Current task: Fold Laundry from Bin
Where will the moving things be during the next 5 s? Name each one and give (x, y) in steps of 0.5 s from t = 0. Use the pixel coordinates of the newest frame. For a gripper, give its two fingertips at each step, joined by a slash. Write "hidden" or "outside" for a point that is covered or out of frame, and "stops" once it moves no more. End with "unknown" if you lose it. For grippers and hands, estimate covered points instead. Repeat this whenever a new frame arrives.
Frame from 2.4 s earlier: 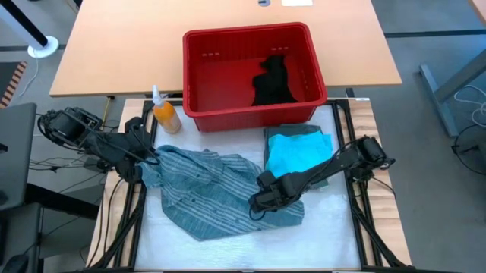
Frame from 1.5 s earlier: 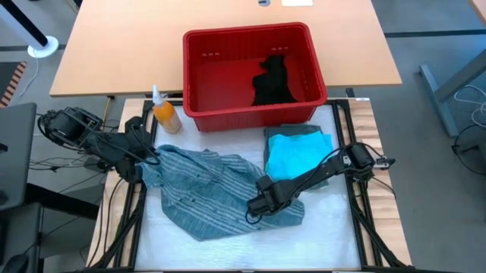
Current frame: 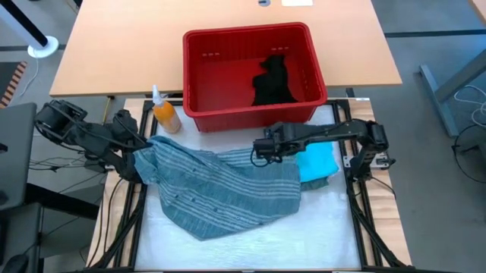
robot's right gripper: (286, 145)/(291, 142) (294, 183)/(304, 178) (294, 192)/(303, 189) (289, 189)/(296, 186) (292, 195)/(292, 195) (295, 194)/(296, 193) (285, 188)/(296, 186) (272, 190)/(281, 187) (276, 195)/(282, 192) (280, 189)/(281, 189) (278, 194)/(278, 194)

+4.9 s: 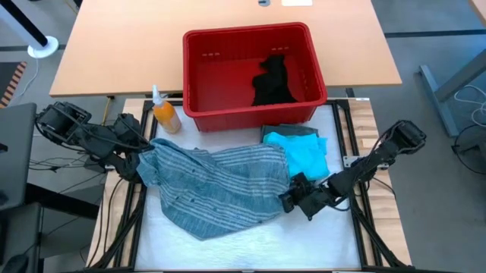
robot's left gripper: (154, 147)/(154, 147) (154, 147)/(154, 147) (154, 147)/(154, 147) (154, 147)/(154, 147) (155, 148)/(155, 148) (155, 148)/(155, 148) (157, 155)/(157, 155) (153, 153)/(153, 153) (152, 150)/(152, 150) (157, 134)/(157, 134) (135, 190)/(135, 190)
robot's right gripper: (278, 195)/(278, 195) (285, 205)/(285, 205) (287, 217)/(287, 217) (282, 216)/(283, 216) (280, 215)/(282, 214) (280, 214)/(287, 210) (281, 206)/(289, 204) (280, 209)/(286, 208) (285, 202)/(286, 202) (291, 179)/(291, 179) (295, 180)/(295, 180)

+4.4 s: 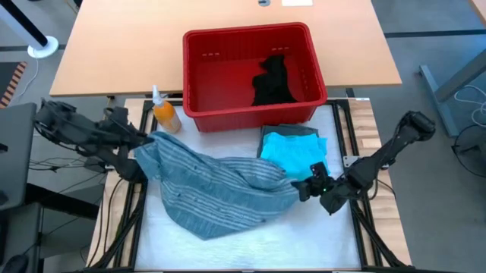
blue striped shirt: (214, 187) (223, 184) (231, 182) (236, 166) (237, 175) (233, 188) (232, 185) (233, 179) (234, 171) (234, 155) (232, 148)
robot's left gripper: (156, 140)/(156, 140) (143, 143)/(143, 143) (170, 172)/(170, 172) (171, 135)/(171, 135) (166, 223)/(166, 223) (162, 197)/(162, 197) (188, 146)/(188, 146) (184, 193)/(184, 193) (181, 163)/(181, 163) (141, 106)/(141, 106) (130, 87)/(130, 87)
robot's right gripper: (291, 183)/(292, 183) (291, 150)/(291, 150) (309, 186)/(310, 186) (298, 153)/(298, 153) (305, 166)/(306, 166) (304, 156)/(304, 156) (308, 124)/(308, 124) (315, 130)/(315, 130) (314, 130)/(314, 130) (327, 132)/(327, 132) (337, 116)/(338, 116)

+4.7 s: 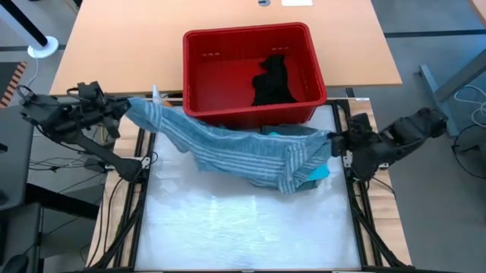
blue striped shirt: (234, 149) (230, 147) (226, 145) (222, 143) (225, 157) (229, 190) (221, 246) (225, 210) (230, 175) (232, 165) (235, 159)
robot's left gripper: (138, 99)/(138, 99) (128, 85)/(128, 85) (126, 83)/(126, 83) (128, 84)/(128, 84) (130, 87)/(130, 87) (134, 177)/(134, 177) (112, 190)/(112, 190) (158, 134)/(158, 134) (153, 105)/(153, 105) (150, 101)/(150, 101) (147, 99)/(147, 99)
robot's right gripper: (329, 133)/(329, 133) (347, 101)/(348, 101) (339, 112)/(339, 112) (321, 140)/(321, 140) (316, 146)/(316, 146) (328, 221)/(328, 220) (344, 246)/(344, 246) (314, 215)/(314, 214) (306, 163)/(306, 163) (321, 138)/(322, 138) (330, 122)/(331, 122)

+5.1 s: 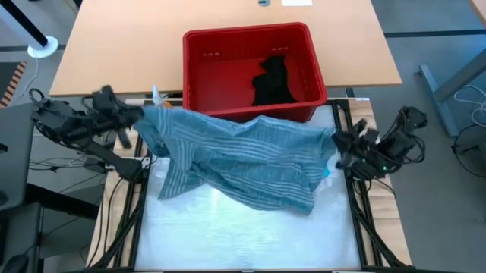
blue striped shirt: (236, 158) (234, 166) (231, 175) (231, 165) (235, 163) (223, 223) (225, 219) (231, 196) (238, 173) stops
robot's left gripper: (152, 108)/(152, 108) (122, 181)/(122, 181) (96, 138)/(96, 138) (151, 102)/(151, 102) (163, 123)/(163, 123) (80, 177)/(80, 177) (159, 125)/(159, 125) (161, 118)/(161, 118) (167, 125)/(167, 125) (174, 132)/(174, 132) (176, 123)/(176, 123)
robot's right gripper: (326, 130)/(326, 130) (332, 194)/(332, 193) (345, 165)/(345, 164) (310, 123)/(311, 122) (295, 137)/(295, 136) (351, 194)/(350, 193) (305, 138)/(306, 137) (304, 130)/(305, 129) (311, 139)/(311, 139) (328, 145)/(329, 144) (330, 146)/(331, 145)

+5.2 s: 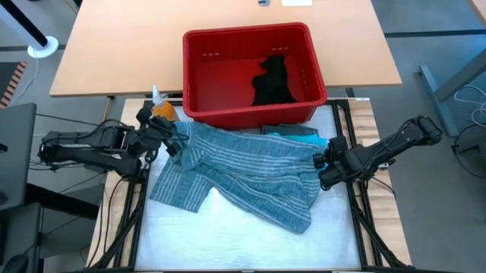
blue striped shirt: (240, 171) (241, 172) (242, 173) (242, 173) (242, 173) (245, 175) (253, 190) stops
robot's left gripper: (176, 122)/(176, 122) (176, 121)/(176, 121) (181, 127)/(181, 127) (184, 124)/(184, 124) (183, 123)/(183, 123) (182, 121)/(182, 121) (181, 124)/(181, 124) (182, 130)/(182, 130) (183, 133)/(183, 133) stops
robot's right gripper: (329, 148)/(332, 147) (320, 156)/(329, 151) (273, 218)/(275, 209) (275, 224)/(278, 216) (277, 221)/(280, 216) (291, 228)/(291, 228) (315, 245)/(315, 244) (310, 252)/(310, 244) (231, 244)/(230, 234) (199, 246)/(198, 237) (208, 237)/(208, 228)

